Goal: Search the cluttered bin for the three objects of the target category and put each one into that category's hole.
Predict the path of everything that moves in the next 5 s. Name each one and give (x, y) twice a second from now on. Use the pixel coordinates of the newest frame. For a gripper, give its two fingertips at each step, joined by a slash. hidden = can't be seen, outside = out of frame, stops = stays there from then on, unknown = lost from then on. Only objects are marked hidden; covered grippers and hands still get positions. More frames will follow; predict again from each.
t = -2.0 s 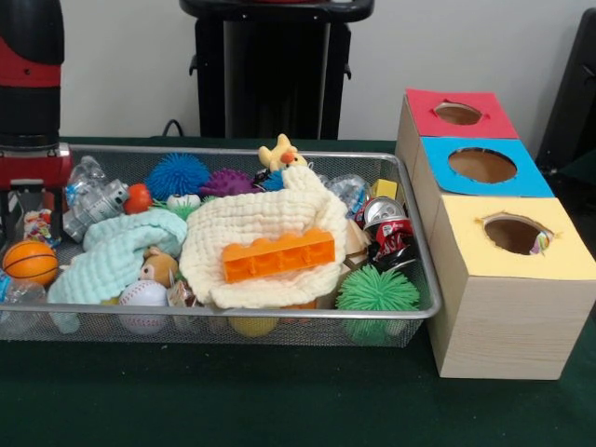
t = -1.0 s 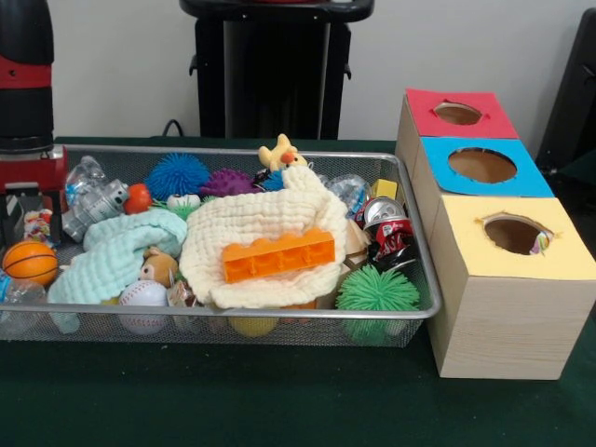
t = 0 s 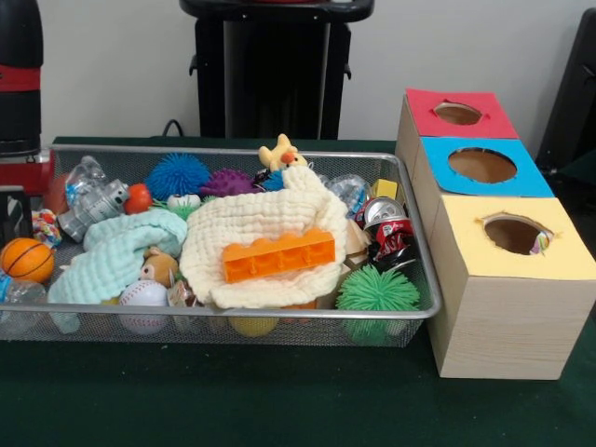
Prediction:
small orange basketball: (26, 262) (33, 264) (36, 265) (36, 265) (36, 265) (36, 265) (36, 265) (36, 265) (36, 265) (36, 265) (42, 265)
clear bottle with blue label: (13, 298) (12, 285) (11, 279) stops

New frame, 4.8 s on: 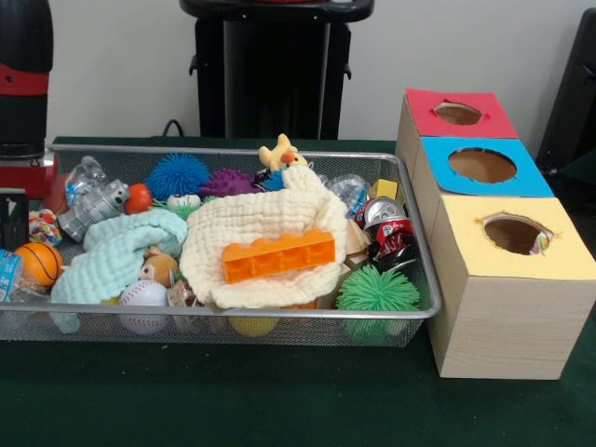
small orange basketball: (36, 265) (50, 264) (52, 263) (52, 263) (52, 263) (52, 263) (52, 263) (53, 261) stops
crushed clear plastic bottle: (87, 183) (87, 183) (88, 183) (88, 183) (88, 183) (88, 183) (88, 183) (88, 183) hidden hidden (101, 189)
gripper: (9, 249)/(9, 249) (44, 247)/(11, 249) (45, 246)/(10, 247) (46, 246)/(10, 247) (45, 246)/(10, 248) (45, 247)/(10, 248) (45, 248)/(10, 247) (66, 246)/(32, 245) (106, 244)/(74, 244) (104, 243)/(73, 243) (93, 238)/(61, 237)

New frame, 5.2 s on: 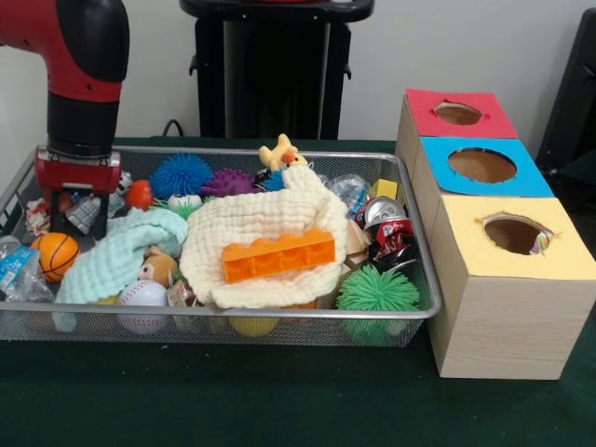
gray toy robot: (98, 202) (98, 204) (98, 204) (97, 204) (96, 205) (94, 205) (96, 207) (104, 209) (108, 208) stops
gripper: (88, 238)/(56, 237) (90, 240)/(58, 240) (90, 241)/(58, 241) (91, 241)/(59, 242) (92, 243)/(60, 246) (90, 248)/(58, 254) (62, 250)/(29, 256) (54, 241)/(20, 246) (69, 253)/(36, 259) (67, 252)/(35, 258) (63, 253)/(63, 253)

